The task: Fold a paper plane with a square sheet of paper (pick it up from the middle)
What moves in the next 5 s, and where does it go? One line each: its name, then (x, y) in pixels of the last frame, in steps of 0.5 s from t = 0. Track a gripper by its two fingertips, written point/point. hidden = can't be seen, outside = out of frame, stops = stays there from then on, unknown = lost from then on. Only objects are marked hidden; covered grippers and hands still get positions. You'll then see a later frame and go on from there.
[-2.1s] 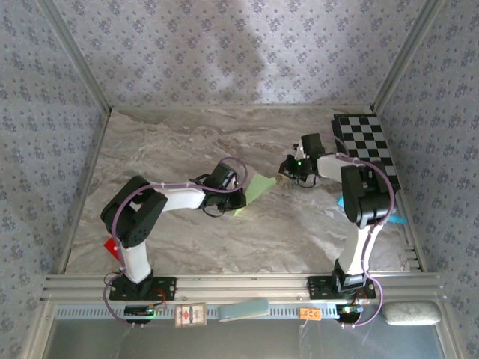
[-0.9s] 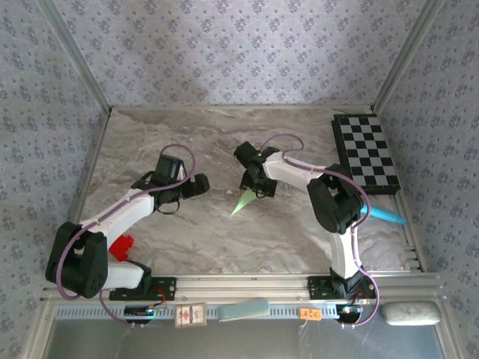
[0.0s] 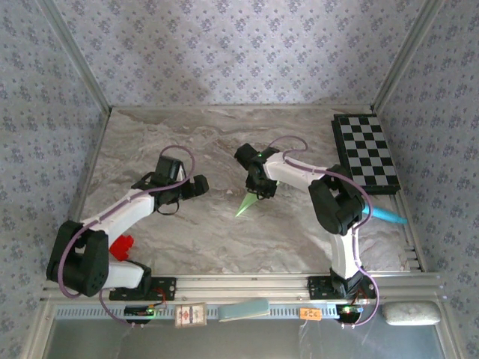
green paper plane: (257, 191) (242, 180) (224, 172) (219, 176) (225, 178) (228, 178) (229, 179) stops
robot's left gripper: (181, 193)/(204, 185) (177, 195)/(198, 185) (170, 192)/(188, 177) (182, 191)/(196, 176) (205, 191)/(214, 181) (213, 185)/(218, 180) (218, 181)/(221, 179) (221, 180)/(221, 180) (218, 175)/(218, 175) (215, 183)/(215, 183) (213, 189)/(214, 188)
robot's right gripper: (259, 192)/(265, 194) (261, 190)/(261, 190) (231, 168)/(231, 168) (227, 174)/(227, 174) (235, 176)/(235, 176) (236, 176)/(236, 176) (236, 177)/(237, 177) (237, 177)/(238, 177) (239, 177)/(239, 178) (240, 180)/(240, 180) (240, 183)/(241, 183)

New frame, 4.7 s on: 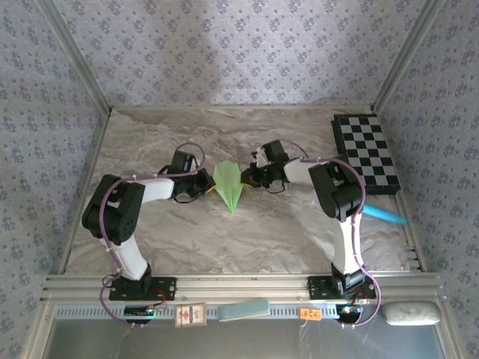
robot's left gripper: (214, 185)/(215, 185) (211, 188)/(215, 185) (221, 187)/(227, 182) (223, 193)/(231, 188) (220, 188)/(229, 183) (223, 190)/(231, 186) (227, 193)/(236, 190) (227, 198)/(236, 195) (227, 196)/(232, 194) (226, 197)/(229, 196) (223, 188)/(223, 188)
robot's right gripper: (240, 182)/(241, 182) (240, 183)/(241, 183) (239, 184)/(239, 184) (238, 183)/(239, 184) (238, 183)/(239, 184) (238, 183)/(239, 184) (238, 183)/(239, 184) (237, 184)/(237, 184) (234, 183)/(235, 184) (234, 184)/(236, 185) (248, 164)/(259, 170)

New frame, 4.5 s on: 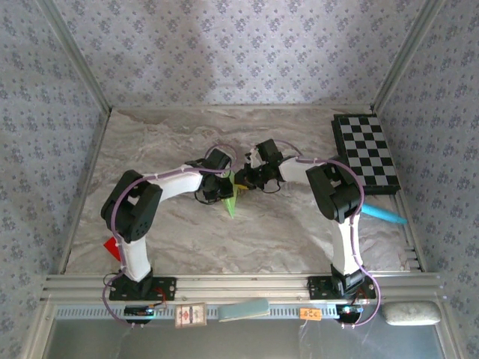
green paper plane: (229, 188) (229, 178) (229, 167) (228, 156) (229, 156) (233, 156) (234, 155) (234, 154) (233, 152) stops
robot's left gripper: (226, 197)/(229, 196) (223, 189)/(223, 189) (220, 170)/(221, 170) (225, 162)/(227, 162) (225, 164)/(228, 163) (225, 163)/(232, 163) (224, 163)/(234, 163) (227, 161)/(234, 161) (226, 159)/(236, 159) (222, 141)/(234, 140) (161, 140)/(189, 133)
robot's right gripper: (234, 184)/(236, 185) (248, 165)/(259, 170) (262, 165)/(277, 170) (261, 169)/(278, 174) (259, 169)/(279, 174) (258, 170)/(278, 175) (258, 170)/(278, 175) (258, 168)/(278, 173) (258, 168)/(278, 173) (262, 164)/(283, 170) (287, 138)/(314, 141)

